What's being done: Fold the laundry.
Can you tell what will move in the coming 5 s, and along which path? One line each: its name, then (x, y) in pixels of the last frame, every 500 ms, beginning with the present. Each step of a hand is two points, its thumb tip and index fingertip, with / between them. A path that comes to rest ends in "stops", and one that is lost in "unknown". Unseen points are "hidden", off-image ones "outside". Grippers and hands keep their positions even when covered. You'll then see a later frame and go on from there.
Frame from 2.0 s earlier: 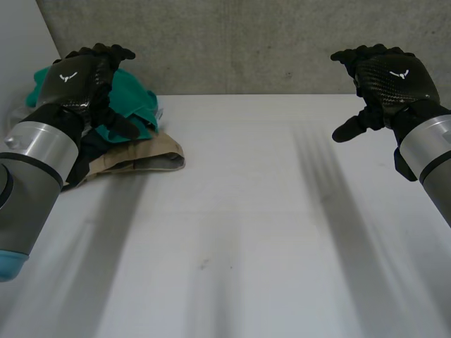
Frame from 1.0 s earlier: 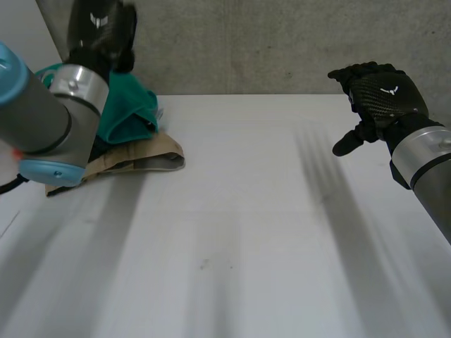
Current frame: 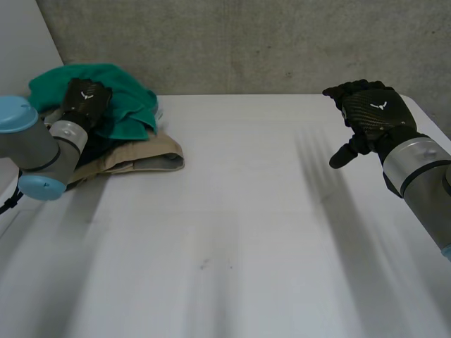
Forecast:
green towel: (99, 100) (154, 131) (210, 161) (250, 170) (263, 165) (260, 205) (263, 207) (260, 181) (261, 145) (271, 133) (271, 130)
left robot hand: (106, 116)/(110, 95) (159, 124)/(165, 99) (211, 132)/(221, 103) (214, 129)/(223, 102) (159, 133)/(167, 113) (170, 206)/(179, 178) (175, 221)/(177, 194) (165, 162)/(167, 144) (153, 84)/(158, 64) (181, 105)/(192, 75) (178, 160)/(191, 131)
right robot hand: (332, 165)/(323, 92) (314, 180)/(309, 114) (297, 195)/(294, 136) (313, 167)/(311, 124) (360, 117)/(351, 97) (340, 191)/(324, 171) (341, 199)/(325, 179) (374, 157)/(358, 136) (411, 87)/(395, 63) (385, 101)/(368, 77) (382, 159)/(371, 139)

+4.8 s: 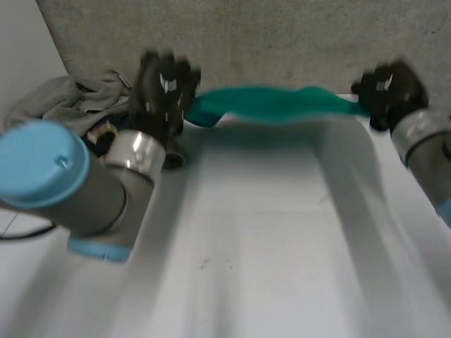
green towel: (271, 104) (271, 168) (269, 173) (269, 173) (278, 154) (285, 204) (292, 183) (289, 192) (307, 193) (301, 196) (268, 200)
left robot hand: (180, 130)/(192, 99) (176, 206)/(189, 180) (154, 222)/(163, 189) (150, 219)/(161, 190) (135, 155)/(144, 134) (134, 222)/(151, 194) (176, 144)/(187, 123) (178, 148)/(199, 89) (161, 151)/(180, 85) (156, 154)/(175, 84) (173, 163)/(194, 85)
right robot hand: (376, 127)/(359, 102) (390, 207)/(389, 194) (393, 216)/(388, 203) (395, 216)/(388, 203) (431, 183)/(423, 168) (447, 201)/(430, 187) (421, 168)/(410, 149) (427, 214)/(403, 161) (389, 175)/(364, 137) (347, 170)/(319, 132) (326, 228)/(302, 174)

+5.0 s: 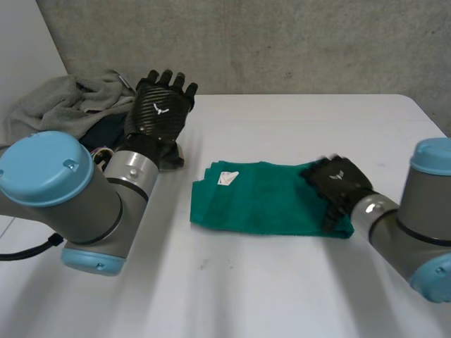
green towel: (268, 200) (280, 203) (266, 205) (262, 208) (262, 209) (256, 205) (310, 178) (405, 134) (409, 142) stops
gray towel: (70, 111) (70, 111) (70, 111) (70, 111) (70, 111) (70, 111) (70, 111) (70, 111) (70, 111) (71, 111) (115, 128)
left robot hand: (173, 163)/(194, 85) (176, 164)/(199, 87) (224, 167)/(242, 95) (234, 226)/(247, 165) (245, 190)/(283, 119) (252, 189)/(302, 113) (262, 191)/(318, 113) (276, 187)/(337, 104) (258, 162)/(306, 75) (164, 118)/(184, 50) (121, 125)/(127, 92)
right robot hand: (326, 228)/(302, 174) (326, 184)/(304, 155) (301, 193)/(287, 131) (299, 224)/(281, 168) (310, 232)/(302, 177) (292, 229)/(287, 188) (338, 195)/(337, 167) (432, 141)/(438, 121) (430, 158)/(450, 137) outside (363, 205)/(333, 144)

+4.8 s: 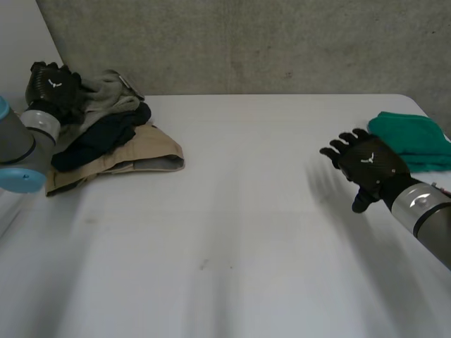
gray towel: (73, 111) (179, 154) (285, 197) (275, 227) (275, 227) (275, 227) (275, 227) (274, 227) (277, 220) (293, 184) (290, 168)
dark green garment: (92, 135) (88, 127) (85, 118) (85, 118) (79, 114) (53, 101) (73, 115) stops
khaki shorts: (109, 156) (109, 156) (109, 156) (109, 156) (100, 154) (65, 137) (90, 153) stops
left robot hand: (79, 120)/(85, 86) (185, 132)/(190, 102) (290, 144)/(296, 118) (154, 124)/(176, 61) (144, 155)/(141, 127) (95, 141)/(86, 109) (144, 161)/(148, 92) (184, 211)/(198, 160) (212, 239)/(232, 201) (188, 176)/(202, 142) (178, 136)/(188, 104)
right robot hand: (356, 209)/(321, 151) (373, 198)/(350, 135) (391, 187)/(378, 119) (359, 218)/(333, 151) (348, 238)/(319, 173) (342, 243)/(313, 181) (352, 226)/(323, 156) (324, 256)/(299, 198) (313, 265)/(291, 217) (369, 186)/(345, 138) (386, 164)/(358, 113)

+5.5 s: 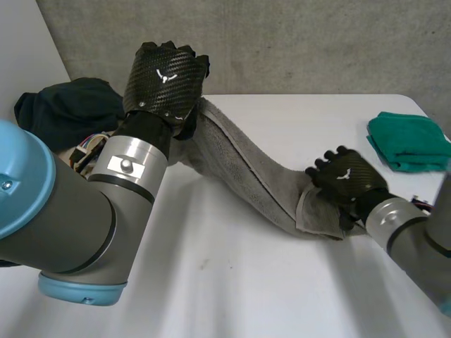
gray towel: (257, 182) (261, 169) (282, 197) (285, 39) (278, 177) (278, 177) (277, 177) (279, 186) (281, 194) stops
left robot hand: (189, 134)/(202, 99) (166, 111)/(176, 76) (147, 144)/(158, 118) (133, 44)/(137, 11) (175, 182)/(190, 149) (169, 180)/(183, 148) (166, 179)/(179, 146) (163, 195)/(178, 166) (161, 212)/(176, 186) (163, 224)/(177, 197) (166, 236)/(177, 206)
right robot hand: (345, 227)/(307, 171) (358, 137)/(342, 116) (447, 154)/(431, 132) (443, 51)/(440, 18) (369, 223)/(347, 183) (370, 239)/(339, 208) (381, 244)/(345, 210) (406, 227)/(383, 199) (432, 210)/(422, 189) (433, 208)/(425, 188) (427, 209)/(420, 190)

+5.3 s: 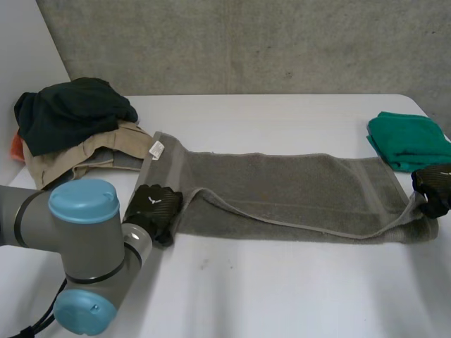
gray towel: (282, 196) (284, 194) (268, 201) (215, 137) (211, 155) (200, 151) (204, 159) (231, 187) (257, 215) (244, 215) (236, 215)
left robot hand: (168, 243)/(178, 211) (144, 206)/(154, 184) (116, 211)/(124, 194) (118, 67)/(127, 42) (128, 132)/(139, 104) (109, 105)/(118, 76) (112, 109)/(122, 78) (150, 162)/(162, 124) (187, 215)/(203, 169) (229, 280)/(254, 236) (254, 320)/(284, 276)
right robot hand: (424, 211)/(416, 192) (424, 211)/(416, 192) outside outside (378, 170)/(359, 112) (334, 133)/(322, 100) (315, 119)/(305, 101) (331, 140)/(320, 122) (348, 161)/(335, 143) (350, 189)/(336, 168) (351, 206)/(336, 183)

